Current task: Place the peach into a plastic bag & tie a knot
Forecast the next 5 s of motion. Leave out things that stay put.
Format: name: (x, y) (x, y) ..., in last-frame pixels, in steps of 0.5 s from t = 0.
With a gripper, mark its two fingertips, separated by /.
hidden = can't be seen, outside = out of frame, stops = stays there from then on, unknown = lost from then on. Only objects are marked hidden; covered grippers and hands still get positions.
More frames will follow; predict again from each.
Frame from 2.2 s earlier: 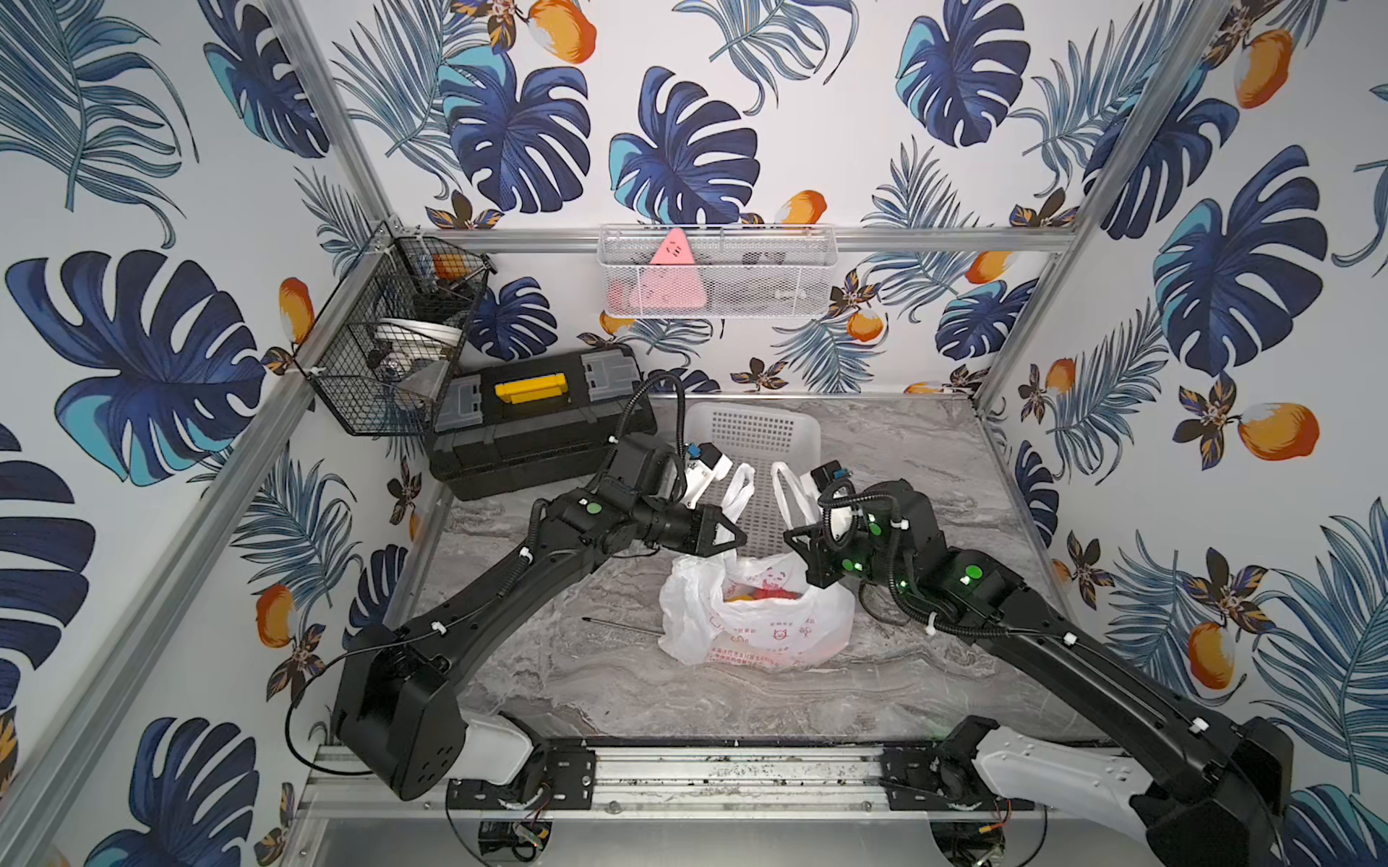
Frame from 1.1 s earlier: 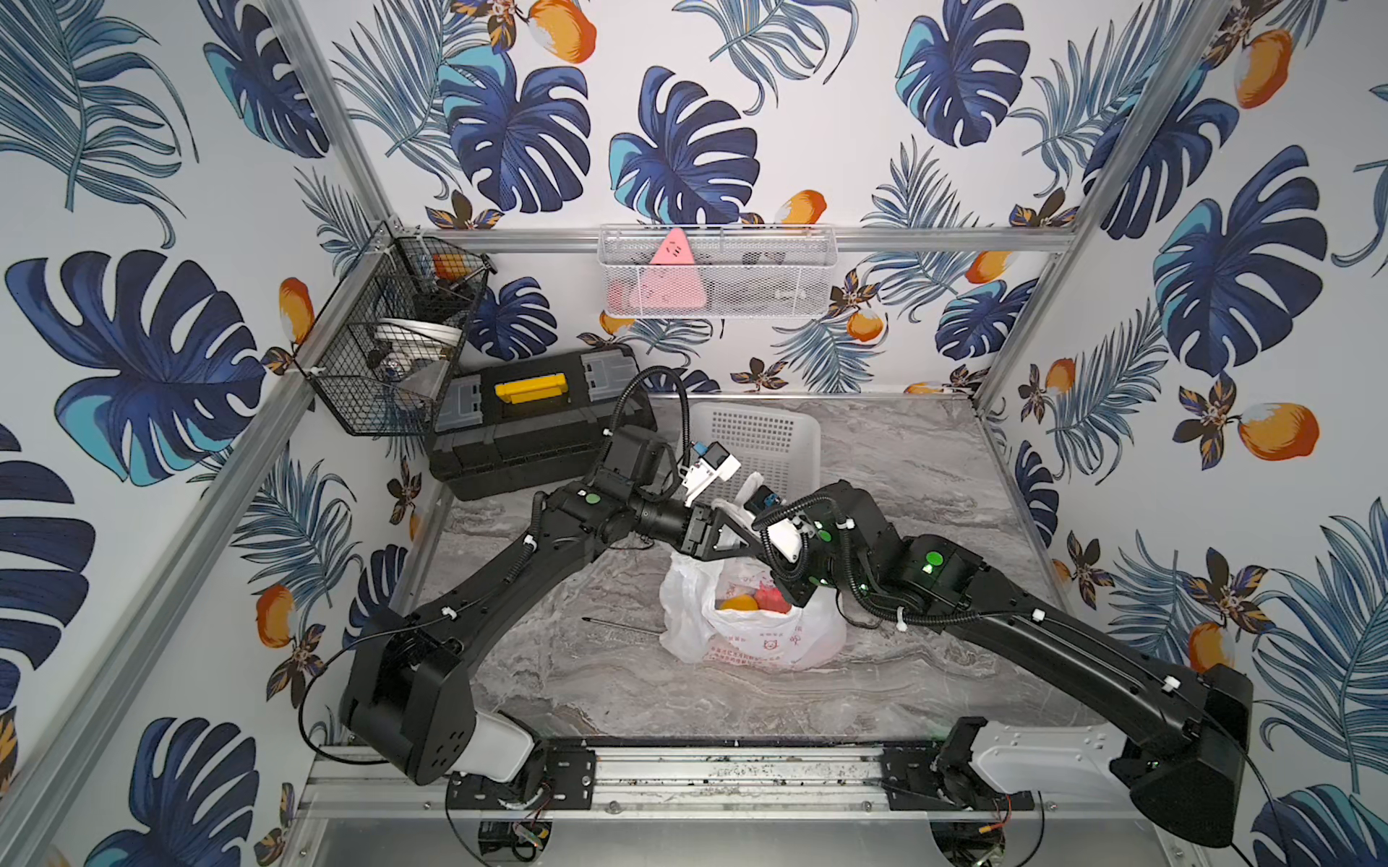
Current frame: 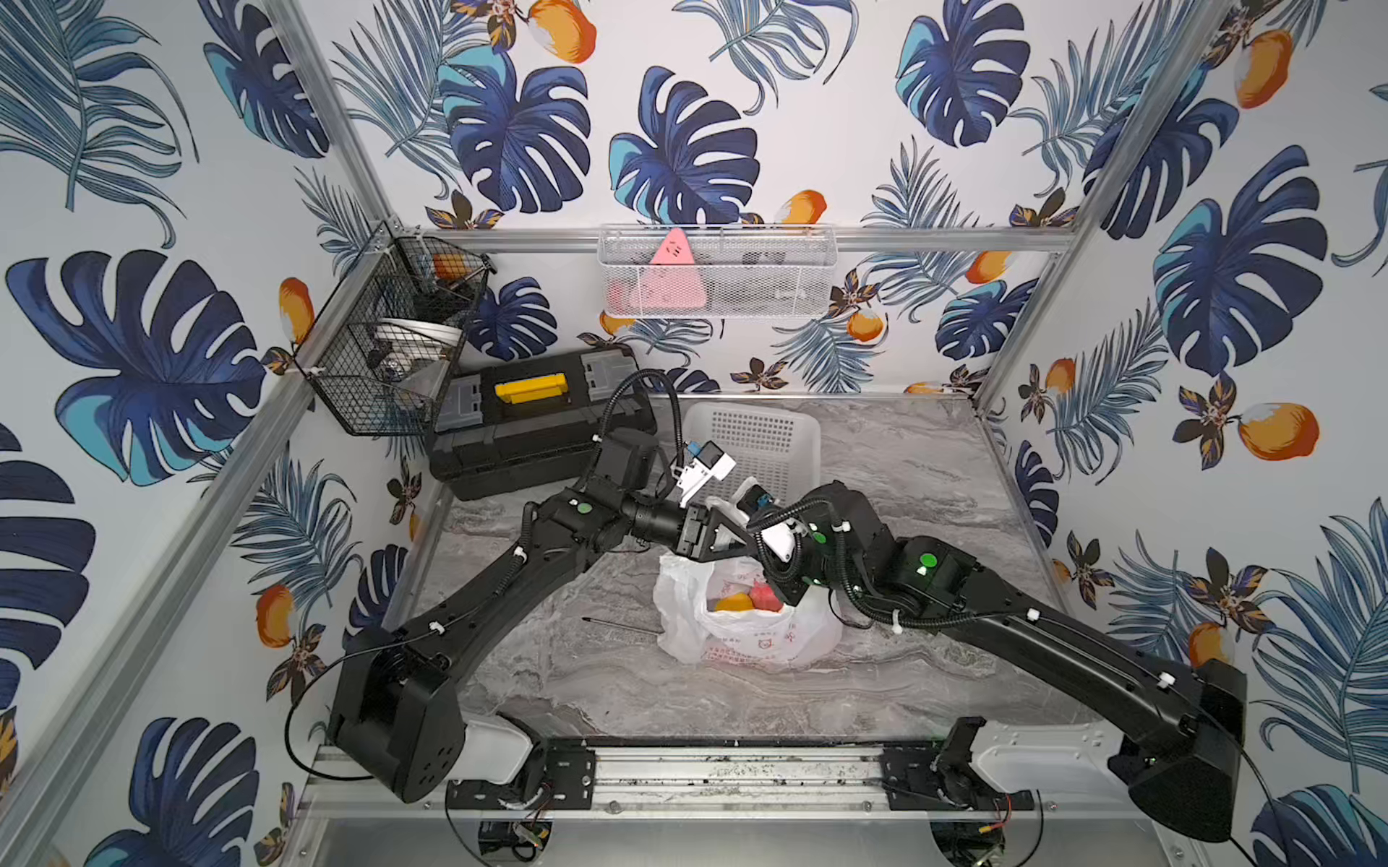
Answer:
robot's right gripper: (748, 551)/(748, 550) (747, 551)/(748, 551) (745, 556)/(748, 552) (760, 552)/(780, 534) (767, 546)/(773, 541) (764, 547)/(764, 547) (756, 552)/(758, 549) (774, 477)/(794, 480) (759, 499)/(774, 507) (779, 498)/(780, 499) (802, 502)/(802, 502)

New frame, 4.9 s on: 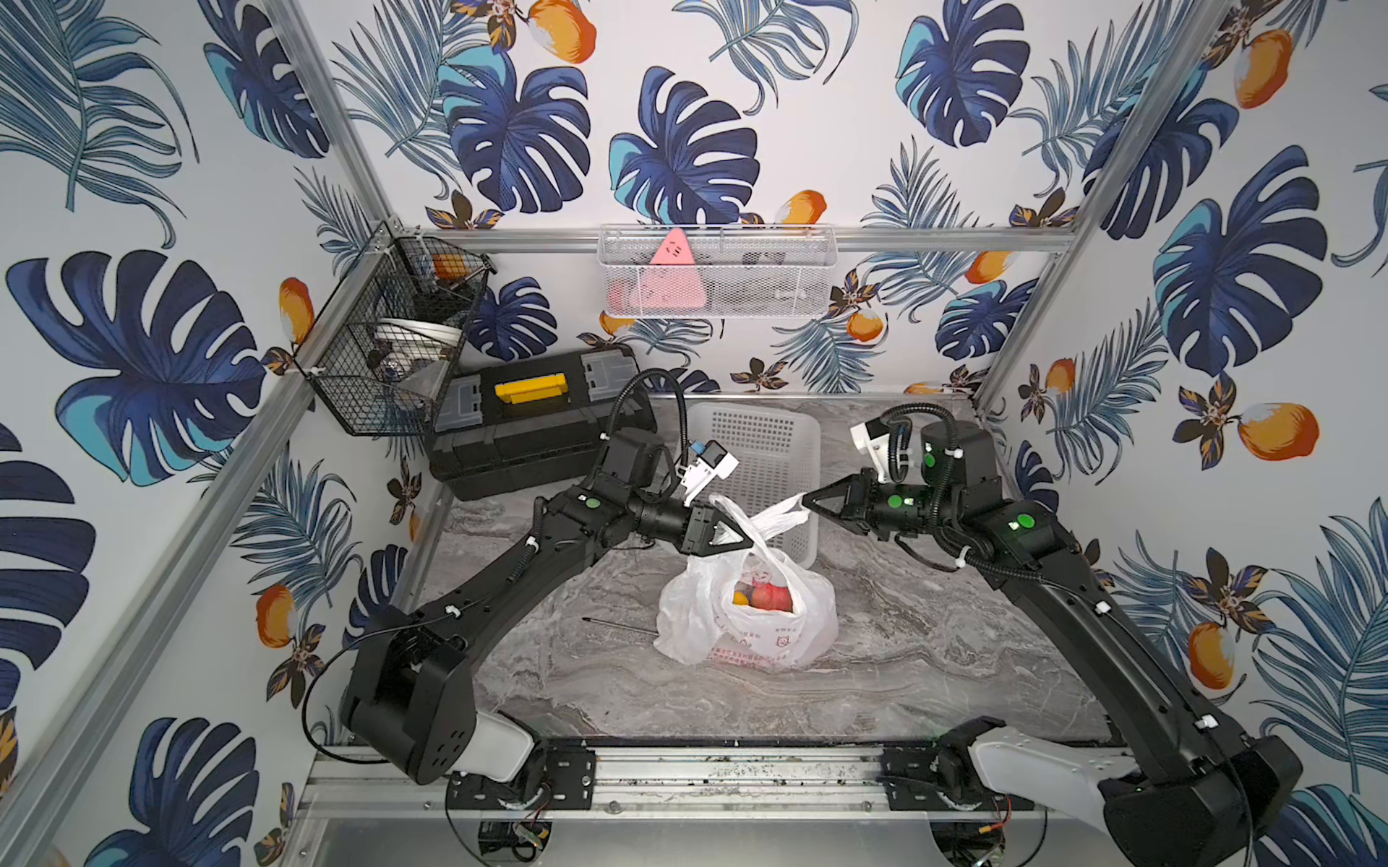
robot's left gripper: (750, 540)/(752, 541) (752, 531)/(753, 532) (743, 545)/(749, 547) (735, 557)/(745, 563) (730, 566)/(740, 573) (741, 554)/(748, 557) (746, 554)/(753, 557) (753, 557)/(754, 557) stops
robot's right gripper: (803, 500)/(803, 501) (752, 576)/(752, 576) (753, 582)/(753, 582) (752, 577)/(753, 576) (750, 571)/(750, 571) (742, 575)/(743, 574) (741, 581)/(741, 581) (743, 581)/(744, 581) (767, 566)/(785, 556) (754, 586)/(771, 566) (747, 576)/(760, 562)

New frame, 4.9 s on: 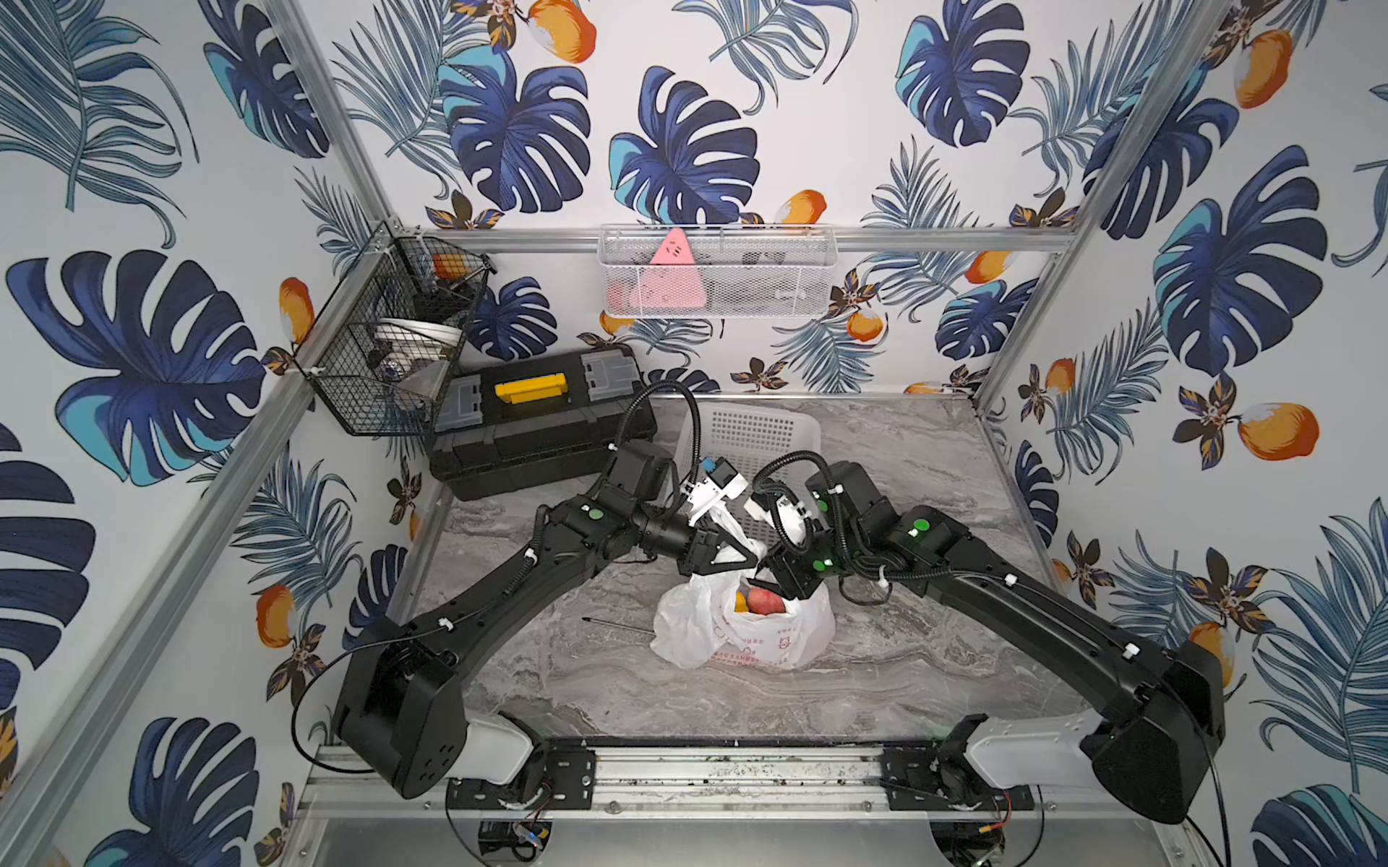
robot's left gripper: (756, 562)/(756, 563) (755, 559)/(756, 561) (751, 564)/(755, 568) (750, 563)/(757, 570) (713, 545)/(722, 551) (754, 575)/(761, 579) (735, 581)/(747, 591) (708, 573)/(719, 581) (739, 583)/(749, 588) (732, 590)/(743, 594) (779, 591)/(790, 597)
robot's right gripper: (748, 578)/(764, 562) (748, 566)/(748, 565) (742, 557)/(749, 553) (742, 541)/(746, 540) (747, 533)/(750, 532) (729, 534)/(738, 529) (726, 544)/(734, 537) (725, 541)/(733, 534) (724, 537)/(728, 534) (739, 521)/(739, 521) (763, 518)/(763, 518)

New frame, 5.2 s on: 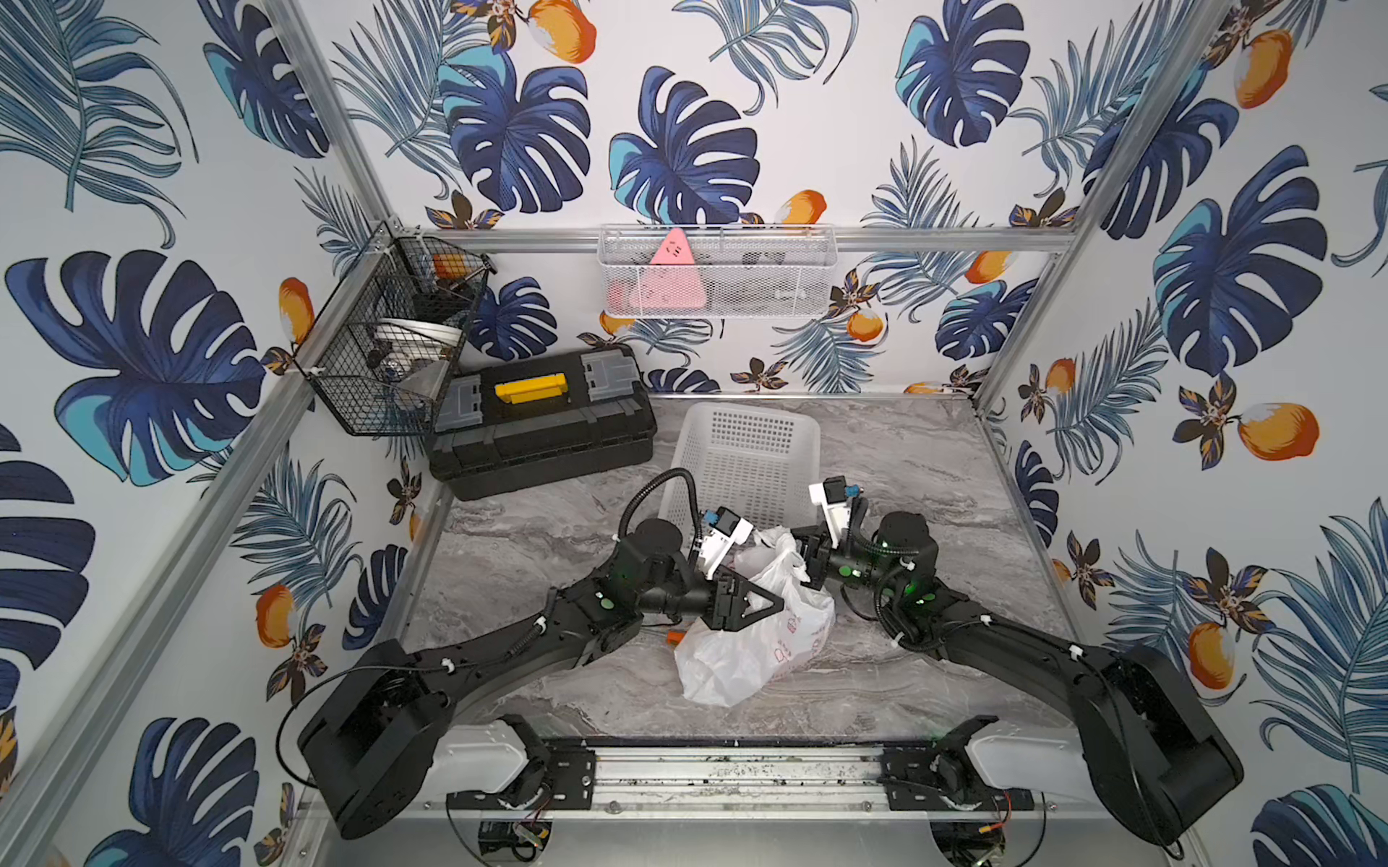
robot's left gripper: (769, 595)/(783, 605) (717, 583)/(734, 595) (738, 546)/(751, 554) (750, 542)/(757, 546) (752, 543)/(753, 544) (744, 529)/(745, 529) (742, 520)/(743, 521) (743, 527)/(744, 527) (736, 523)/(737, 524) (679, 544)/(680, 544) (658, 551)/(659, 551)
robot's right gripper: (763, 537)/(763, 537) (762, 532)/(762, 532) (758, 540)/(758, 540) (753, 544)/(753, 544) (753, 546)/(755, 544) (791, 521)/(803, 519) (764, 558)/(796, 565) (757, 567)/(774, 570) (777, 582)/(778, 582) (875, 605)/(876, 605) (879, 624)/(879, 624)

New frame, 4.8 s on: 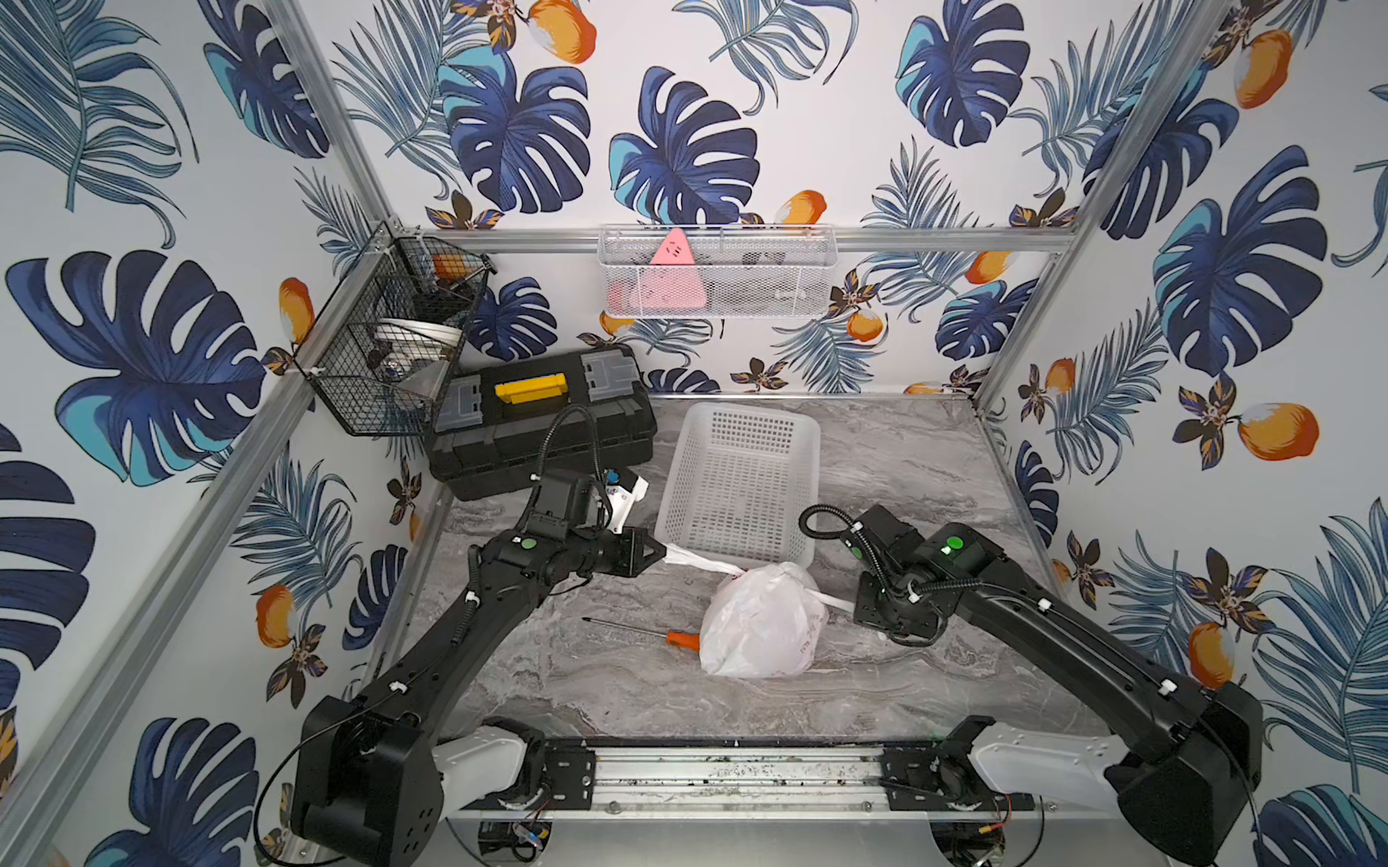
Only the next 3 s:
robot's left gripper: (661, 550)/(663, 550) (654, 550)/(656, 550) (589, 530)/(634, 530) (527, 510)/(585, 505) (539, 530)/(592, 529) stops
robot's right gripper: (882, 622)/(883, 622) (871, 620)/(871, 620) (852, 545)/(893, 559) (913, 519)/(970, 537) (901, 521)/(954, 535) stops

